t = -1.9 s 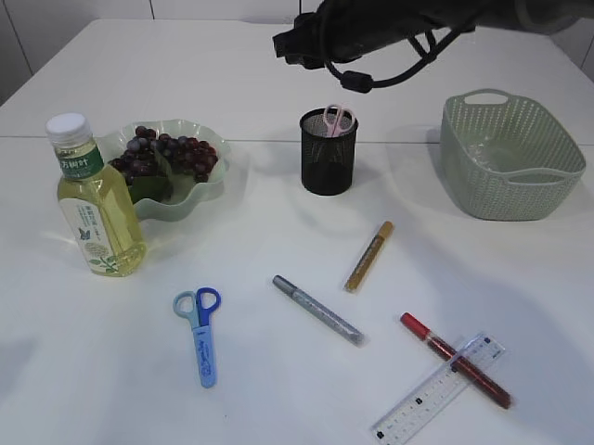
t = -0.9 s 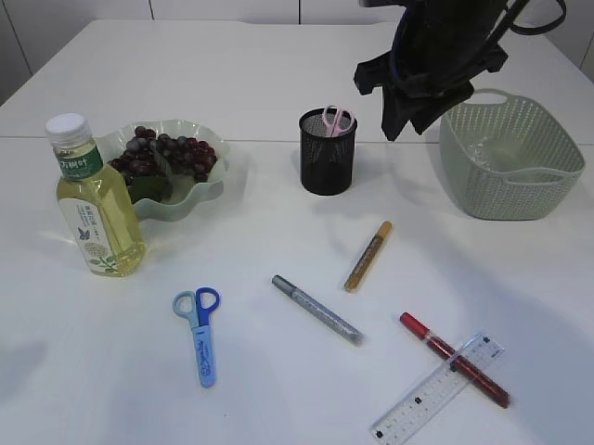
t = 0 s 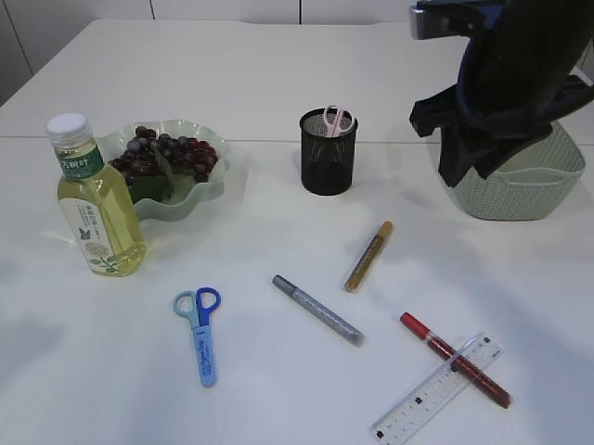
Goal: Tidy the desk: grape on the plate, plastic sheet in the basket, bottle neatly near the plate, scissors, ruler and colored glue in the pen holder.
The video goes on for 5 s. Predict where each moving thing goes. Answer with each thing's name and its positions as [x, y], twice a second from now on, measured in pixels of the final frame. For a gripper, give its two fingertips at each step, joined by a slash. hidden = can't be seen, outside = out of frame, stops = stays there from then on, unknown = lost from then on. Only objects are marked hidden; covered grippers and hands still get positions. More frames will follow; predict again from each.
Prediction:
robot's left gripper: outside [22, 289]/[75, 280] [148, 289]/[194, 283] [183, 289]/[219, 282] [181, 315]/[217, 306] [163, 316]/[200, 307] [169, 331]/[211, 322] [189, 331]/[230, 323] [189, 338]/[230, 329] [190, 338]/[230, 330] [177, 340]/[210, 336]
robot's right gripper: [445, 180]/[474, 172] [454, 163]/[483, 156] stops

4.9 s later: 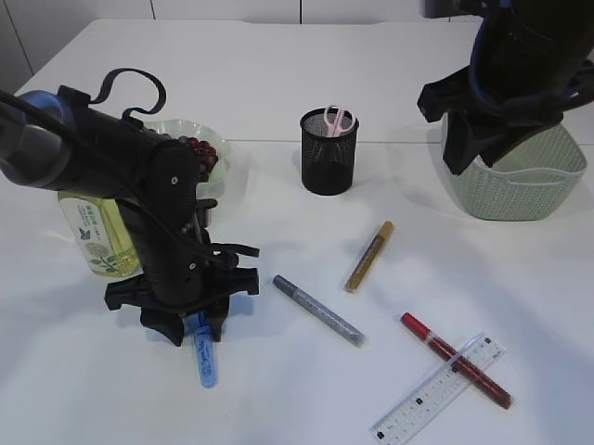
blue scissors: [200, 333] [190, 336] [191, 337] [199, 335] [201, 334] [205, 336] [207, 339] [207, 340] [202, 323] [191, 286] [189, 220]
robot's left gripper: [186, 338]/[219, 333] [169, 346]/[201, 344] [180, 350]/[210, 346] [191, 348]/[211, 346] [196, 348]/[208, 346] [198, 345]/[210, 345] [202, 350]/[214, 351] [202, 352]/[213, 354] [197, 344]/[208, 345] [192, 291]/[203, 293] [179, 213]/[191, 215]

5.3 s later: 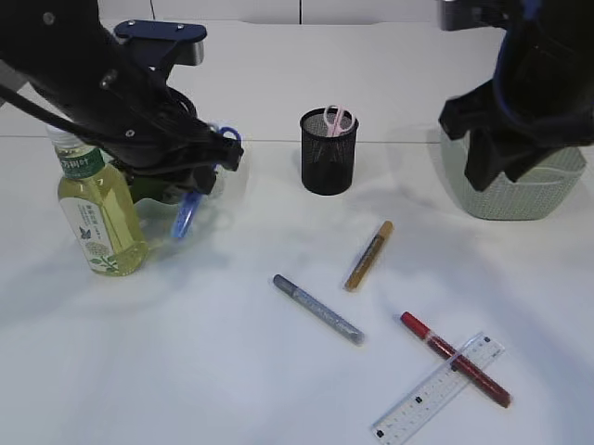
blue scissors: [200, 179] [251, 115] [293, 75] [323, 45] [327, 51] [323, 66] [322, 78] [318, 88] [316, 98] stops
robot's left gripper: [193, 186]/[204, 188] [245, 117]/[255, 118] [292, 82]/[302, 83] [322, 54]/[331, 54] [324, 55]/[333, 55] [323, 66]/[332, 66] [327, 81]/[335, 82] [315, 86]/[323, 87] [315, 96]/[323, 97] stops
robot's right gripper: [471, 176]/[501, 168] [508, 207]/[539, 195] [508, 230]/[539, 219] [502, 222]/[532, 212] [505, 220]/[536, 209] [501, 211]/[531, 200] [499, 208]/[529, 198] [495, 203]/[525, 192] [491, 198]/[521, 188] stops

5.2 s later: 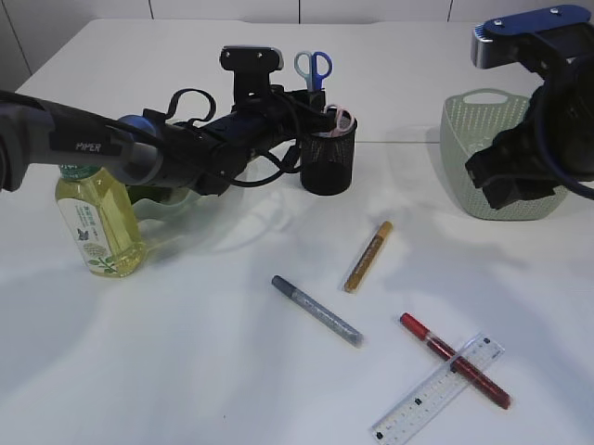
blue scissors: [316, 102] [322, 120] [327, 137] [330, 148] [330, 148] [330, 148] [330, 148] [330, 148] [330, 148] hidden hidden
robot's left gripper: [314, 99]/[323, 99] [313, 100]/[326, 101] [313, 101]/[327, 103] [304, 79]/[320, 80] [271, 28]/[290, 28] [210, 29]/[231, 30] [210, 117]/[233, 122] [250, 173]/[272, 181] [300, 205]/[323, 216] [354, 291]/[378, 309] [372, 305]/[396, 323]
robot's right gripper: [491, 198]/[521, 187] [490, 197]/[520, 187] [489, 195]/[519, 185] [488, 196]/[518, 185] [503, 216]/[535, 208] [513, 239]/[549, 235] [510, 225]/[547, 224] [556, 239]/outside outside outside outside

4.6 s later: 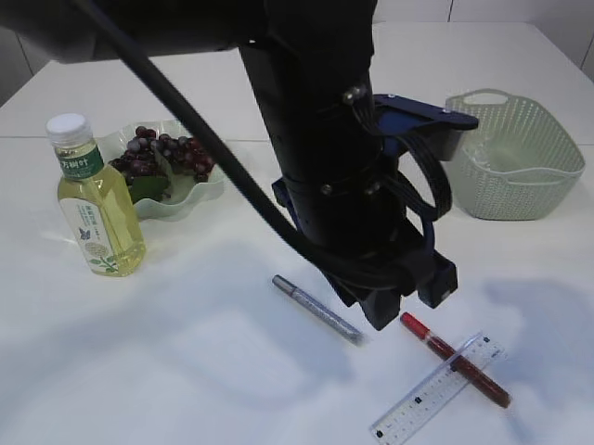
robot's left gripper: [358, 299]/[382, 317] [374, 304]/[398, 322] [375, 303]/[399, 321] [378, 317]/[402, 335] [408, 374]/[446, 408] [454, 357]/[495, 388] [448, 365]/[487, 395] [445, 368]/[483, 399] [443, 372]/[480, 403] stops

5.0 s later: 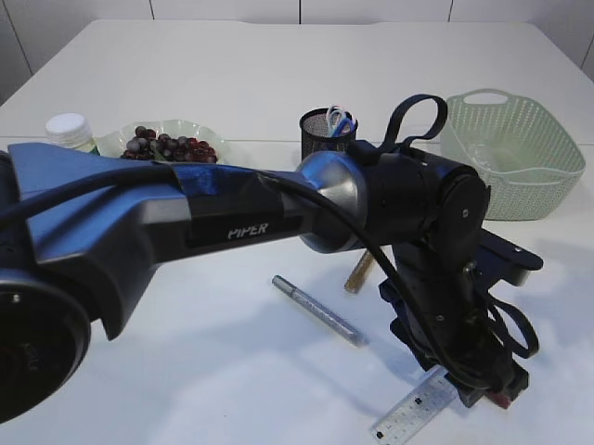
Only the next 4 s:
robot's left gripper: [440, 370]/[477, 401] [435, 381]/[472, 412] [435, 382]/[471, 412] [436, 382]/[471, 412] [434, 380]/[469, 410] [433, 379]/[466, 408] [438, 384]/[460, 403] [427, 392]/[448, 411] [436, 378]/[455, 395]

